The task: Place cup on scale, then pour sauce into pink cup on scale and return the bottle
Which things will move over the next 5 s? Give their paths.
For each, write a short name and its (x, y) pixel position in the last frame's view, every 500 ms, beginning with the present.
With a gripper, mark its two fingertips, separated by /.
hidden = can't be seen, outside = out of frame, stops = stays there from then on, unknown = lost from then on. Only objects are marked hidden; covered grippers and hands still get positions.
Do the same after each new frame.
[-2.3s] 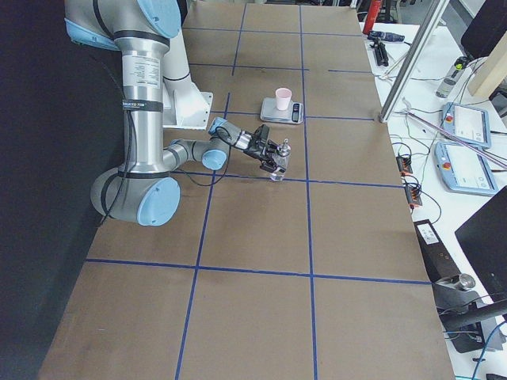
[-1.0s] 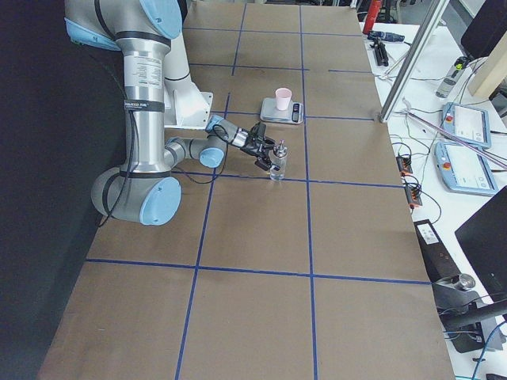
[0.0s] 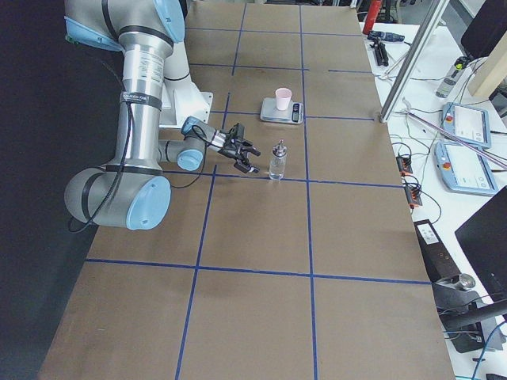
robot's left gripper: outside outside outside outside outside outside outside outside outside/(282, 0) outside outside
robot's right gripper: (260, 156)/(259, 171) (255, 146)/(254, 162) (266, 141)/(265, 158) (277, 147)/(277, 164) (281, 172)/(287, 192) (274, 213)/(283, 239) (258, 238)/(264, 267) (249, 252)/(251, 282) (248, 257)/(249, 287) (254, 254)/(255, 284) (260, 249)/(260, 279)

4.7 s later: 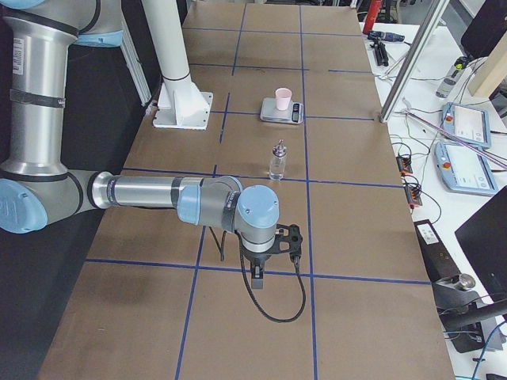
robot's right gripper: (257, 252)/(257, 282) (261, 249)/(260, 278) (270, 238)/(269, 266) (274, 232)/(274, 259) stops

